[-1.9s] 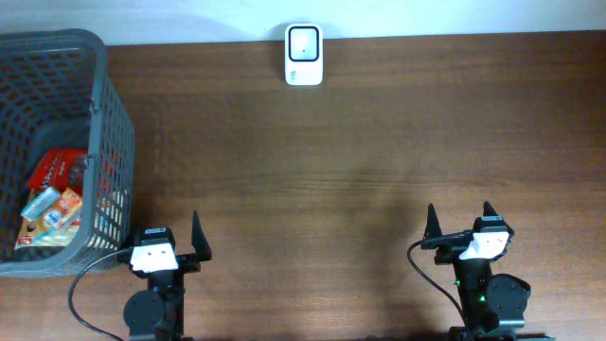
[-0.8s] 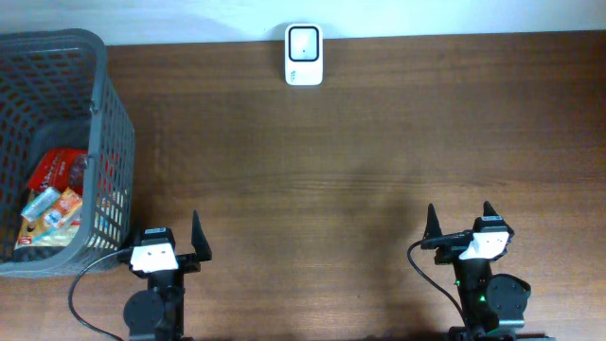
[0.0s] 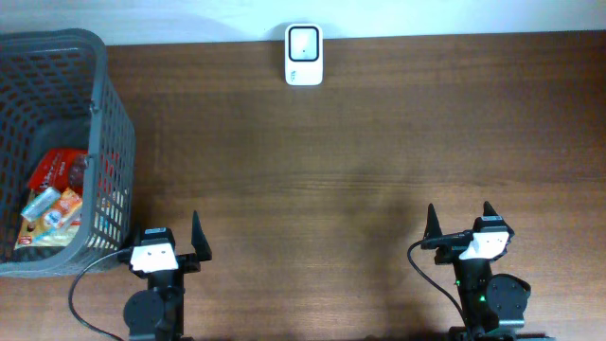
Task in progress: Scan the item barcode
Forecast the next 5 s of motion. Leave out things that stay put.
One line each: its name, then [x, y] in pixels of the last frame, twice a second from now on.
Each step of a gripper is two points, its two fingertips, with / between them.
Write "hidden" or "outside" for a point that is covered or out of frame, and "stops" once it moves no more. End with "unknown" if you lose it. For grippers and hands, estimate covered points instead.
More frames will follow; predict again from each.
left gripper: [138, 214]/[195, 211] [138, 214]/[195, 211] [138, 214]/[195, 211] [138, 214]/[195, 211] [138, 214]/[195, 211] [138, 214]/[195, 211] [138, 214]/[195, 211] [108, 140]/[161, 135] [78, 67]/[126, 58] [38, 118]/[76, 103] [34, 162]/[67, 141]

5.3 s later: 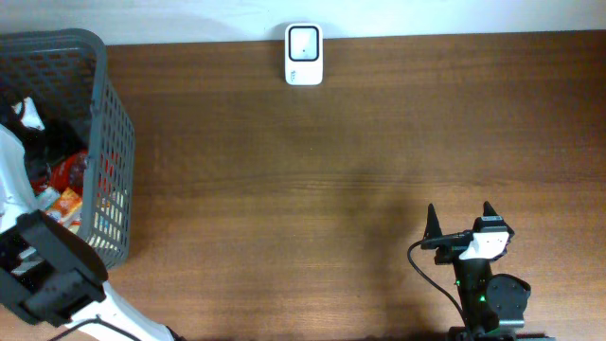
red snack pouch: [61, 171] [66, 172] [76, 141] [147, 50] [339, 139] [353, 154] stops
small orange packet: [62, 207] hidden [59, 218] hidden [59, 220] [59, 220] [59, 220] hidden hidden hidden hidden
small teal packet: [41, 203] hidden [36, 218] hidden [36, 218] [36, 218] [36, 218] [35, 221] [33, 224] hidden hidden
left gripper: [47, 172]/[80, 150] [61, 176]/[78, 167] [69, 137]/[80, 131] [138, 47]/[144, 40] [333, 131]/[346, 117] [286, 118]/[307, 90] [21, 131]/[51, 116] [58, 191]/[80, 180] [58, 203]/[78, 196] [59, 205]/[77, 199] [83, 135]/[94, 122]

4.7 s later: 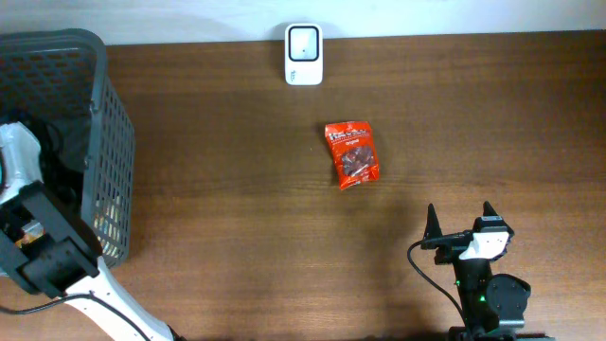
small orange packet: hidden [112, 55] hidden [316, 170] stops
small teal packet: hidden hidden [33, 214] [33, 214] [33, 214] [33, 214] hidden hidden [89, 81] [196, 112] [304, 143]
left gripper: [61, 207]/[76, 201] [98, 88]/[106, 70] [268, 132]/[281, 126] [291, 122]/[307, 120] [140, 140]/[162, 128] [35, 178]/[61, 161] [40, 210]/[63, 200] [40, 128]/[62, 127] [60, 69]/[82, 69] [112, 50]/[132, 43] [163, 32]/[182, 17]

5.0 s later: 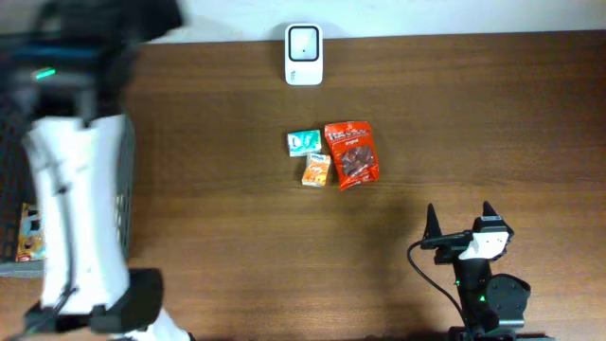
large yellow snack bag: [60, 230] [60, 230] [60, 230] [56, 202] [111, 121] [199, 86] [278, 164] stops
left gripper: [163, 32]/[182, 17] [88, 143]/[111, 127] [56, 210]/[78, 200] [49, 185]/[61, 177] [95, 110]/[102, 101] [186, 76]/[194, 69] [290, 138]/[301, 137] [275, 96]/[276, 49] [234, 85]/[223, 43] [243, 79]/[232, 37] [243, 79]/[232, 37]
right gripper: [431, 204]/[487, 202] [431, 204]/[487, 202] [431, 204]/[487, 202] [431, 204]/[487, 202] [431, 204]/[487, 202] [431, 204]/[487, 202] [431, 204]/[487, 202] [431, 204]/[487, 202] [431, 204]/[487, 202] [405, 219]/[443, 194] [411, 188]/[393, 154]

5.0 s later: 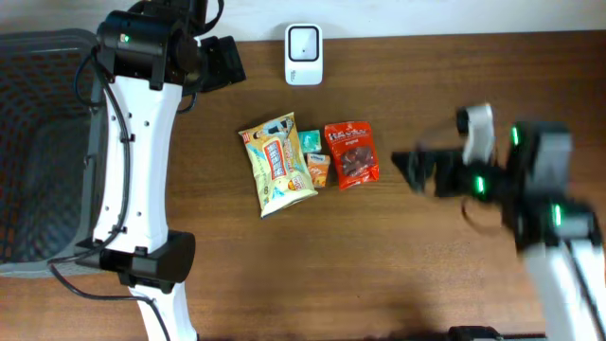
red snack pouch: [353, 154] [387, 140] [420, 125] [438, 120] [392, 145] [424, 149] [440, 151] [422, 155] [424, 154] [423, 157] [420, 165]
right gripper: [411, 188]/[393, 154] [420, 163]/[411, 140] [430, 139]/[429, 125] [428, 127]/[434, 121] [381, 152]/[386, 145] [409, 155]/[415, 147] [419, 137]/[439, 135] [413, 143]/[445, 150] [414, 143]/[443, 148] [420, 150]/[447, 155] [430, 144]/[460, 146]

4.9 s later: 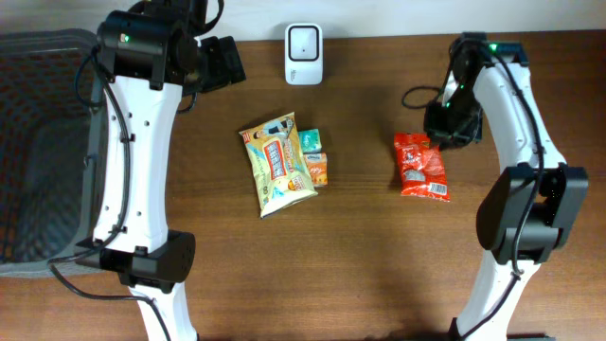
red snack pouch: [421, 167] [416, 160] [410, 153] stops
small orange packet: [316, 170] [316, 170] [316, 170] [316, 170] [316, 170] [316, 170] [329, 172] [345, 176] [356, 180] stops
small teal packet: [304, 143] [304, 143] [304, 143] [304, 143] [304, 143] [304, 143] [313, 146] [325, 149] [354, 150] [370, 149] [370, 149]
large yellow snack bag: [278, 164] [278, 164] [278, 164] [278, 164] [278, 164] [278, 164] [280, 166] [282, 168] [285, 170] [284, 170] [292, 166]
right gripper: [432, 144]/[462, 146] [422, 143]/[451, 146] [411, 142]/[440, 147] [399, 133]/[426, 140] [355, 118]/[383, 121] [322, 158]/[332, 140] [322, 161]/[334, 148] [329, 152]/[349, 150] [363, 140]/[393, 145] [324, 149]/[339, 135] [309, 151]/[312, 129]

